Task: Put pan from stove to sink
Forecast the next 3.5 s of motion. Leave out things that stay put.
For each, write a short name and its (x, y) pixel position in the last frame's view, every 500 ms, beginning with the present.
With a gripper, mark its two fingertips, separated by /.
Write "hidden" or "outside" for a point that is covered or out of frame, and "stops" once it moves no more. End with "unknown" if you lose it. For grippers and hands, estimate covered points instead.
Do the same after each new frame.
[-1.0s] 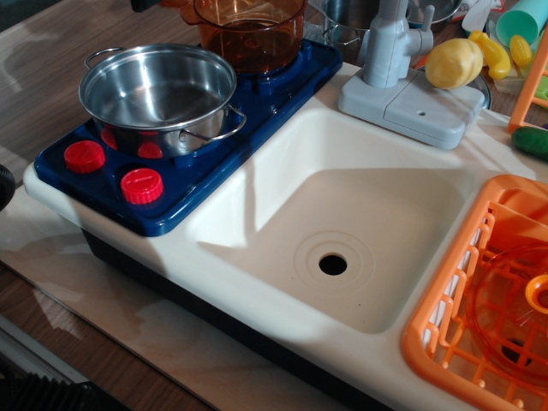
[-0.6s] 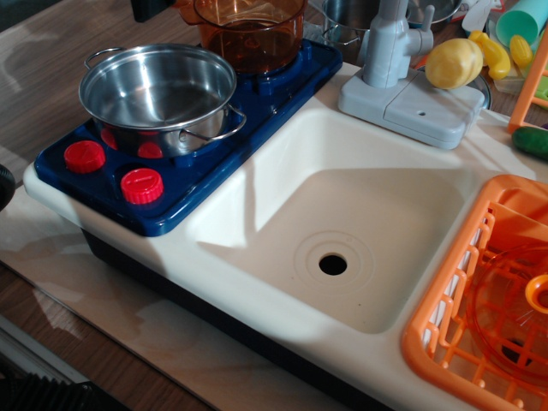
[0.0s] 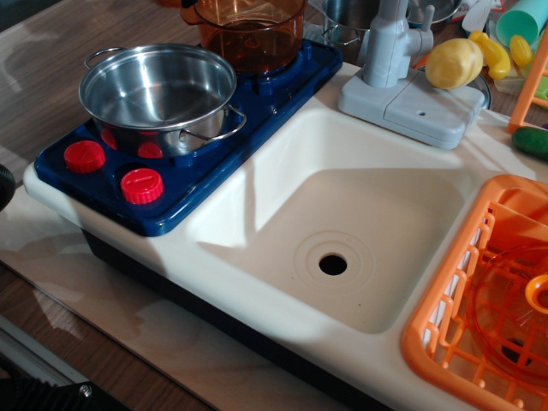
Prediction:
silver metal pan: (158, 99) (158, 99) (158, 99) (158, 99) (158, 99) (144, 100) (119, 91) (176, 115)
black robot gripper: (104, 0)/(186, 7) (132, 23)/(219, 19) (160, 60)/(244, 47) (163, 78)/(244, 62) (166, 96)/(245, 78) (180, 95)/(231, 84) (185, 88)/(211, 84) (242, 104)/(263, 101)

